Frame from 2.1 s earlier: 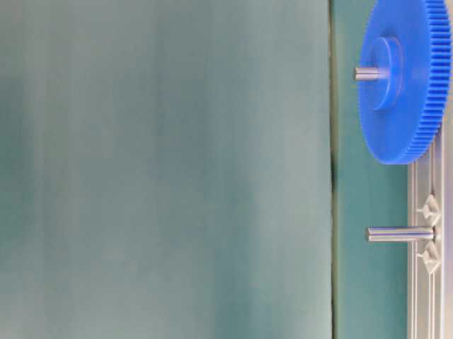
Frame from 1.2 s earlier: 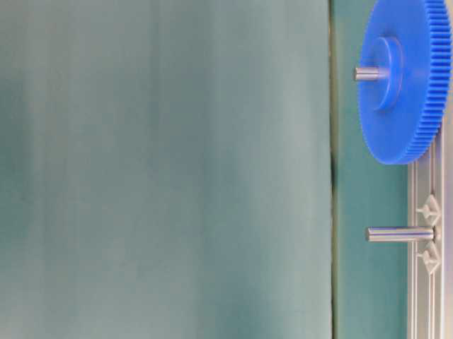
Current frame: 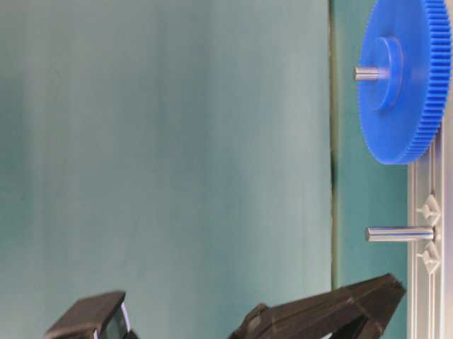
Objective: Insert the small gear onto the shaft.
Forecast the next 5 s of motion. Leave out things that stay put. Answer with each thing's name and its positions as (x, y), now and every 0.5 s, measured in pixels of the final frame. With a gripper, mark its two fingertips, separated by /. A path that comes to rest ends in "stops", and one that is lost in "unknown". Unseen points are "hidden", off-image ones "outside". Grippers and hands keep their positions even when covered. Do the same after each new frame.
black robot gripper: (403, 288)/(391, 278) (441, 269)/(429, 259) (452, 272)/(452, 265) (452, 270)/(452, 263) (452, 270)/(452, 255) (452, 278)/(452, 252) (452, 274)/(452, 253) (452, 270)/(452, 251) (452, 276)/(452, 254) (452, 278)/(452, 255) (452, 280)/(452, 256)

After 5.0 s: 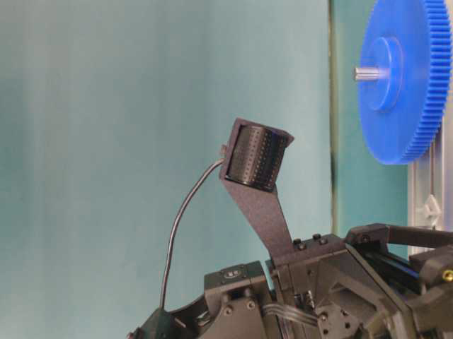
small blue gear: hidden hidden hidden (450, 251) (421, 248) (336, 235) (308, 230) (280, 224) (277, 224) (314, 230) (346, 236)
black robot gripper: (452, 280)/(452, 256) (452, 284)/(452, 263) (452, 296)/(452, 272) (452, 270)/(446, 247) (427, 263)/(398, 237) (326, 240)/(307, 225) (299, 235)/(282, 221) (272, 229)/(257, 217) (270, 228)/(257, 217) (309, 232)/(294, 222) (342, 237)/(326, 227)

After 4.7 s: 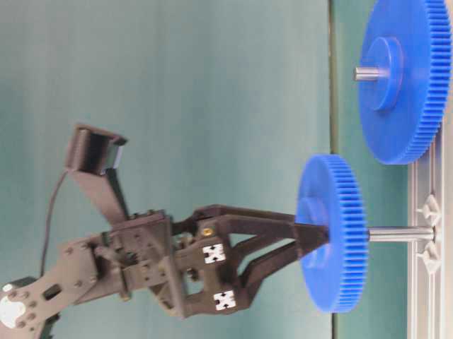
small blue gear: (333, 233) (358, 238) (364, 237) (366, 234) (368, 232) (368, 237) (369, 238) (369, 238) (389, 238) (415, 236) (416, 236)
black robot gripper: (328, 234)/(313, 225) (355, 239)/(339, 229) (361, 236)/(344, 228) (364, 232)/(345, 226) (366, 228)/(347, 224) (365, 233)/(347, 229) (366, 236)/(348, 231) (367, 238)/(348, 232) (367, 242)/(342, 233) (349, 231)/(320, 223) (339, 224)/(312, 217)

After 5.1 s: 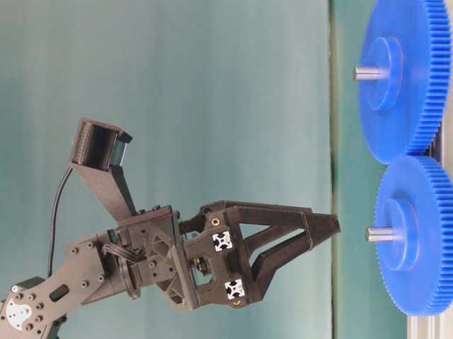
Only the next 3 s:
black robot gripper: (338, 223)/(311, 216) (340, 225)/(313, 218) (301, 232)/(280, 222) (230, 237)/(219, 225) (197, 245)/(193, 230) (183, 251)/(181, 234) (189, 255)/(187, 237)

